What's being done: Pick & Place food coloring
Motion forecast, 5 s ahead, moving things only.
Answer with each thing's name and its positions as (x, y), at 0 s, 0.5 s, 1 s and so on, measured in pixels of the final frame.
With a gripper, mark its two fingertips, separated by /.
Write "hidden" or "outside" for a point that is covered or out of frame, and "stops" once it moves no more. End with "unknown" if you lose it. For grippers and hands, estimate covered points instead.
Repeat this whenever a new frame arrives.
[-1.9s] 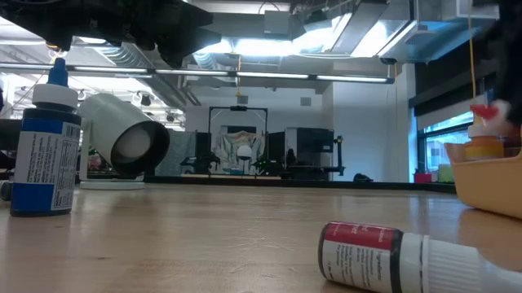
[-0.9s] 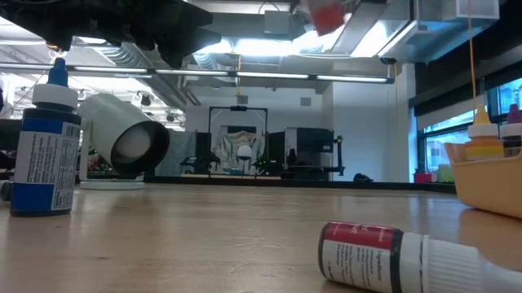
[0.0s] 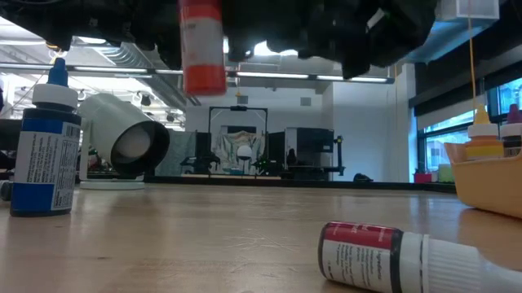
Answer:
red food coloring bottle: (201, 32) (244, 77) (249, 113) (244, 127) (243, 143) (241, 159) stops
robot's left gripper: (221, 38)/(214, 21) (221, 38)/(214, 22) (222, 40)/(215, 25) (222, 40)/(215, 25) (222, 40)/(215, 25) (222, 40)/(215, 25) (222, 40)/(215, 24) (222, 40)/(215, 24) (222, 40)/(215, 24) (220, 46)/(214, 31) (220, 50)/(213, 35)
robot's right gripper: outside (247, 39)/(238, 48) (250, 76)/(241, 81) (245, 107)/(239, 111) (244, 123)/(238, 126) (245, 133)/(237, 136) (249, 132)/(235, 142) (265, 67)/(243, 93) (276, 74)/(262, 89) (254, 92)/(238, 101) (252, 114)/(235, 120)

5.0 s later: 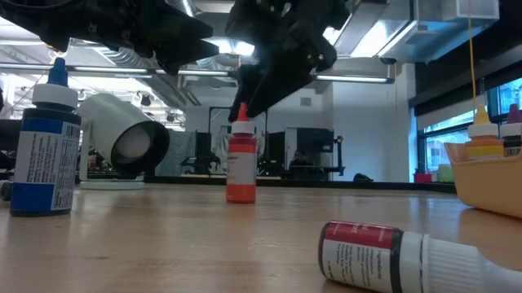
red food coloring bottle: (241, 159) (241, 159) (249, 144) (385, 27) hidden hidden hidden hidden hidden hidden hidden
robot's right gripper: (252, 114)/(235, 120) (249, 127)/(236, 131) (250, 116)/(243, 118) outside/(365, 11) outside/(511, 62) outside outside outside outside outside outside

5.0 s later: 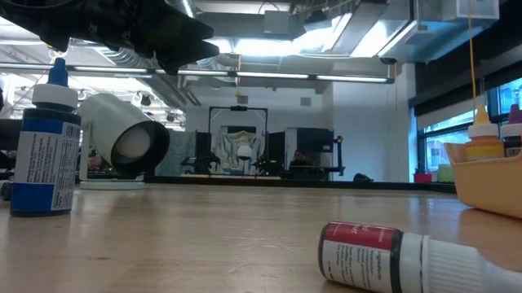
blue food coloring bottle: (47, 146) (47, 146) (47, 146) (47, 146) (47, 146) (47, 146) (83, 134) (128, 127) (210, 142) (292, 157) (293, 163)
robot's left gripper: (220, 50)/(213, 36) (220, 50)/(213, 34) (219, 47)/(211, 28) (189, 42)/(180, 23) (138, 55)/(110, 33) (92, 109)/(58, 98) (78, 114)/(56, 107) (165, 88)/(157, 82) (275, 83)/(275, 78) (293, 135)/(295, 134) (293, 144)/(295, 143)
robot's right gripper: outside outside (333, 19)/(307, 39) (319, 56)/(296, 69) (319, 56)/(296, 70) (319, 55)/(297, 71) (319, 56)/(297, 71) (327, 51)/(303, 67) (367, 31)/(341, 51) (372, 51)/(349, 67) (372, 55)/(351, 70)

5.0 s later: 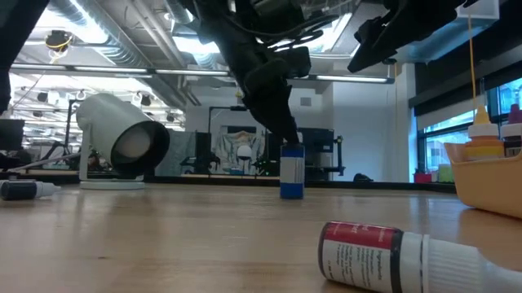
blue food coloring bottle: (293, 163) (293, 163) (293, 163) (293, 163) (293, 163) (294, 162) (296, 160) (298, 158) (399, 60) (484, 104) (507, 139)
robot's left gripper: (293, 144)/(295, 143) (295, 141)/(297, 139) (279, 56)/(280, 45) (218, 24)/(210, 3) (207, 41)/(199, 19) stops
robot's right gripper: (372, 55)/(351, 70) (373, 56)/(352, 70) (358, 61)/(344, 71) (329, 49)/(319, 64) (294, 98)/(286, 106) (297, 138)/(289, 139) (298, 142)/(293, 143) (301, 138)/(296, 139) (393, 41)/(385, 52) (502, 67)/(493, 75) (520, 110)/(511, 114)

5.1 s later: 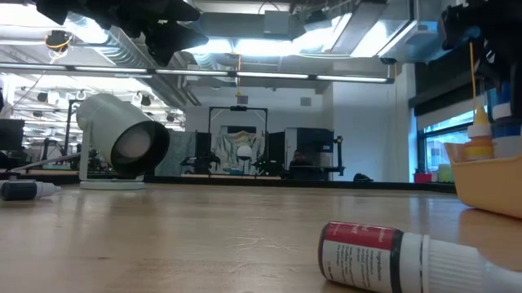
blue food coloring bottle: (509, 145) (512, 158) stops
robot's left gripper: (207, 41)/(199, 19) (207, 41)/(199, 19) (207, 41)/(199, 19) (207, 41)/(199, 19) (205, 37)/(193, 14) (145, 105)/(140, 86) (75, 138)/(76, 130) (40, 165)/(40, 166) (30, 182)/(28, 190) (33, 186)/(31, 193) (24, 193)/(24, 198)
robot's right gripper: (519, 115)/(510, 119) (515, 117)/(504, 121) (513, 116)/(502, 120) (435, 41)/(425, 53) outside (295, 80)/(289, 83) (286, 107)/(282, 108) (282, 103)/(278, 104) stops

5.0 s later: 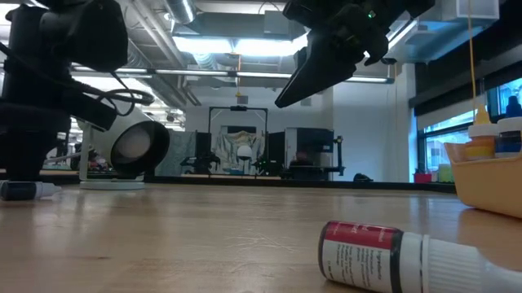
small dark bottle with white cap: hidden (49, 168) (210, 118) (274, 141) (270, 180) (270, 184) (274, 189) (277, 194) stops
robot's left gripper: (24, 193)/(24, 198) (69, 175)/(68, 176) (238, 95)/(239, 91) (286, 149)/(287, 147) (280, 179)/(282, 178) (279, 180)/(281, 179) (279, 180)/(281, 178) (241, 89)/(240, 83) (190, 18)/(184, 5) (190, 20)/(184, 7) (189, 21)/(183, 9)
robot's right gripper: (283, 103)/(279, 104) (307, 99)/(300, 100) (364, 76)/(353, 82) (372, 74)/(362, 82) (369, 72)/(360, 80) (369, 72)/(360, 80) (369, 72)/(360, 80) (328, 34)/(319, 46) (285, 78)/(281, 92) (274, 178)/(276, 176) (284, 201)/(284, 196)

